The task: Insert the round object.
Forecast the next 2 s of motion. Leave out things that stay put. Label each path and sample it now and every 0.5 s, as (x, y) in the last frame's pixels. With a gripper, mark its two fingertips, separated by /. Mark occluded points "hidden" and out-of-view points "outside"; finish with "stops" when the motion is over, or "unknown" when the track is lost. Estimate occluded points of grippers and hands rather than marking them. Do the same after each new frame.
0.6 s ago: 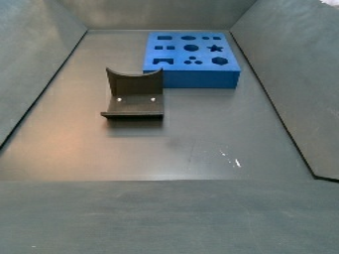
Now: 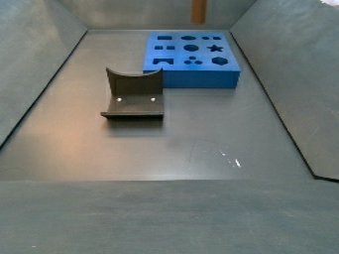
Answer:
brown round peg: (199, 0) (193, 24) (192, 30) (191, 36) (189, 42)
robot gripper: outside (183, 19)/(204, 18) (182, 25)/(202, 24) (181, 31)/(201, 30) (180, 38)/(199, 37)

